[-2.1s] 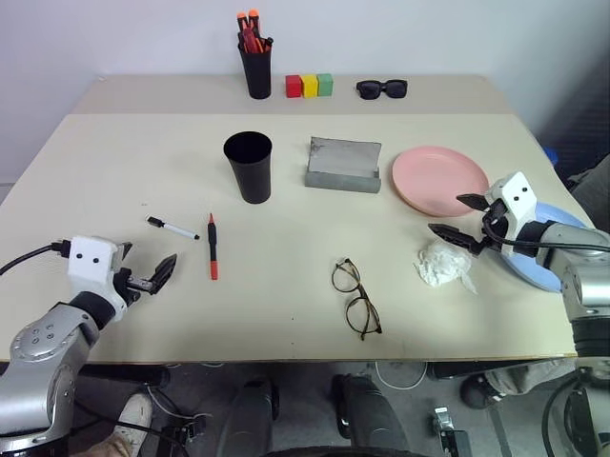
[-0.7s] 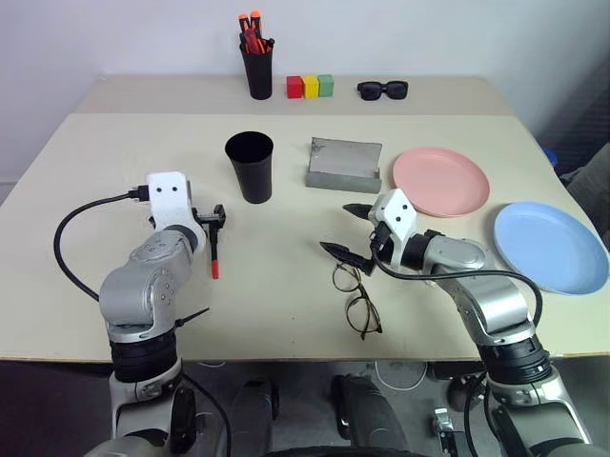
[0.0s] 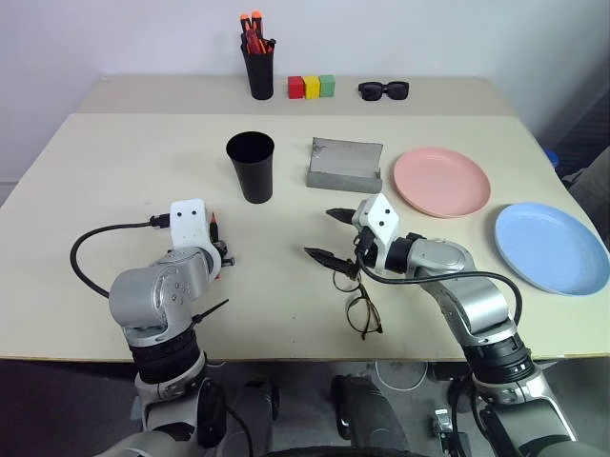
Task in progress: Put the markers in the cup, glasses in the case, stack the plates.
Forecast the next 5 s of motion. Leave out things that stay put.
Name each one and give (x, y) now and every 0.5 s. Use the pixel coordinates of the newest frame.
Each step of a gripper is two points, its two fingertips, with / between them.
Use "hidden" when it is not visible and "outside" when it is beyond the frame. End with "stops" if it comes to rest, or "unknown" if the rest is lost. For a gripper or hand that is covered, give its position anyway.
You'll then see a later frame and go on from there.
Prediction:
red and black pen: (215, 246) (191, 191) (194, 63) (226, 99) (256, 163) stops
white marker with black cap: (173, 228) hidden hidden (173, 228) (173, 228) hidden hidden hidden (180, 71) (233, 95) (237, 118)
left gripper: (208, 247)/(221, 245) (187, 190)/(194, 189) (193, 73)/(201, 71) (224, 108)/(232, 107) (212, 118)/(250, 115) (122, 157)/(156, 144) (163, 222)/(187, 208) (168, 200)/(175, 196) (181, 89)/(189, 86) (232, 110)/(239, 108) (228, 127)/(241, 125)
right gripper: (304, 248)/(326, 211) (303, 246)/(323, 208) (283, 170)/(319, 144) (277, 172)/(315, 147) (274, 173)/(312, 147) (276, 178)/(312, 151) (276, 208)/(307, 176) (271, 248)/(295, 208) (280, 209)/(311, 175) (308, 175)/(346, 151) (307, 178)/(344, 154)

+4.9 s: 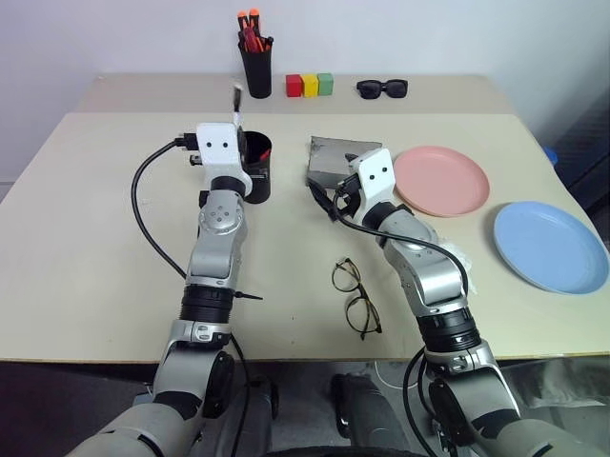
left gripper: (233, 128)/(241, 126) (208, 126)/(241, 123) (311, 140)/(349, 146) (315, 174)/(343, 187) (333, 183)/(340, 187) (328, 182)/(343, 190) (321, 181)/(346, 193) (322, 178)/(347, 189) (321, 172)/(343, 182) (326, 180)/(343, 189) (337, 198)/(345, 203)
right gripper: (307, 178)/(344, 154) (307, 179)/(344, 154) (351, 187)/(388, 160) (370, 201)/(412, 178) (376, 203)/(420, 181) (375, 204)/(418, 181) (372, 204)/(414, 181) (365, 227)/(404, 203) (361, 230)/(399, 206) (357, 231)/(394, 206) (355, 231)/(392, 206)

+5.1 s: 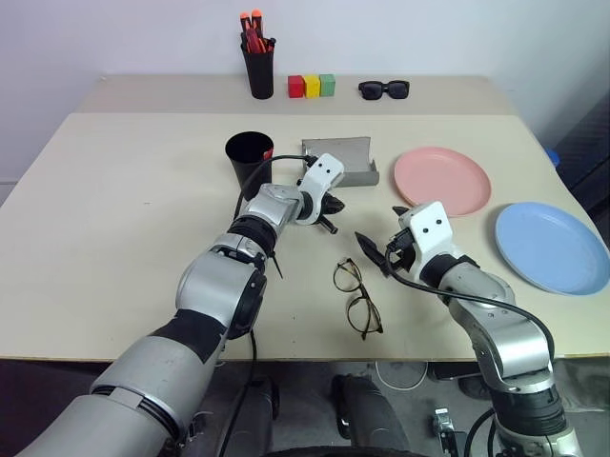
red and black pen: (255, 167) (255, 167) (255, 167) (257, 167) (259, 167) (258, 169) (259, 172) (263, 168) (272, 156) stops
black cup: (250, 166) (250, 166) (250, 166) (251, 166) (254, 166) (254, 165) (259, 165) stops
gray glasses case: (339, 163) (338, 161) (338, 159) (341, 158) (340, 159) (337, 170) (338, 193) (323, 215) (315, 226) (316, 222) (315, 220)
left gripper: (339, 202)/(345, 206) (331, 186)/(349, 193) (316, 169)/(338, 177) (322, 180)/(337, 187) (330, 192)/(337, 197) (335, 196)/(340, 200) (324, 214)/(327, 218) (299, 237)/(302, 242) (284, 248)/(287, 252) (282, 237)/(285, 257) (275, 248)/(280, 275)
right gripper: (355, 231)/(392, 207) (354, 231)/(391, 208) (351, 230)/(388, 206) (350, 232)/(386, 208) (350, 233)/(387, 209) (350, 234)/(386, 210) (353, 242)/(387, 216) (357, 255)/(388, 226) (355, 266)/(382, 232) (353, 279)/(379, 245) (353, 288)/(380, 262)

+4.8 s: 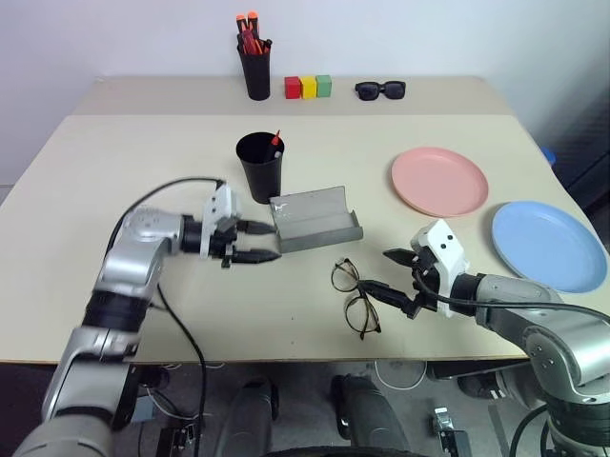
tortoiseshell eyeglasses: (356, 298) (356, 298) (362, 301) (367, 305) (367, 305) (368, 304) (364, 290) (333, 237) (322, 228) stops
left gripper: (276, 229)/(281, 255) (273, 277)/(278, 306) (272, 271)/(280, 299) (272, 265)/(282, 292) (291, 279)/(300, 309) (299, 278)/(307, 308) (291, 274)/(301, 302) (265, 262)/(279, 286) (255, 255)/(271, 278) (265, 228)/(282, 246) (309, 176)/(316, 178)
right gripper: (356, 284)/(383, 252) (349, 294)/(375, 276) (357, 280)/(371, 268) (366, 266)/(368, 260) (358, 303)/(375, 277) (364, 301)/(374, 286) (364, 285)/(366, 279) (330, 232)/(333, 228) (326, 232)/(323, 211) (326, 224)/(335, 184) (359, 248)/(375, 210)

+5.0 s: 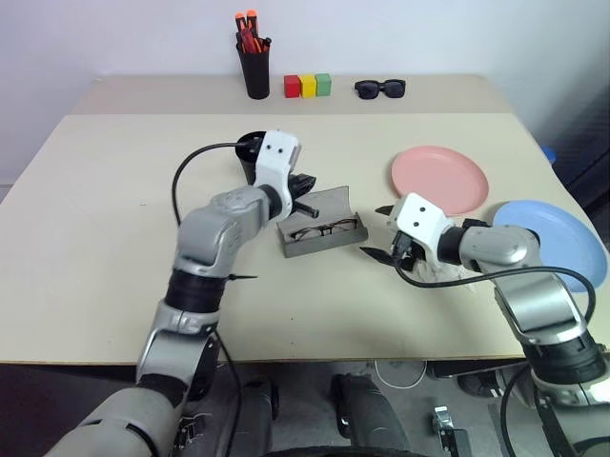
gray glasses case: (319, 223) (321, 223) (324, 225) (326, 236) (329, 248) stops
pink plate: (441, 181) (441, 181) (441, 181) (441, 181) (441, 181) (444, 180) (486, 159) (555, 198) (556, 247) stops
crumpled white tissue: (444, 264) hidden hidden hidden (444, 264) (444, 260) (444, 261) (445, 263) (445, 263) (439, 260) (544, 227)
left gripper: (309, 176)/(316, 178) (308, 178)/(314, 180) (307, 180)/(313, 183) (314, 213)/(319, 217) (321, 246)/(325, 251) (332, 254)/(335, 258) (343, 254)/(346, 258) (353, 253)/(355, 257) (353, 252)/(356, 257) (350, 251)/(353, 255) (356, 250)/(358, 255)
right gripper: (359, 248)/(375, 210) (355, 254)/(371, 218) (351, 261)/(368, 225) (369, 251)/(389, 217) (387, 242)/(411, 210) (417, 218)/(427, 202) (469, 194)/(472, 186) (525, 228)/(531, 217) (455, 250)/(480, 223) (443, 259)/(454, 250) (537, 229)/(546, 220)

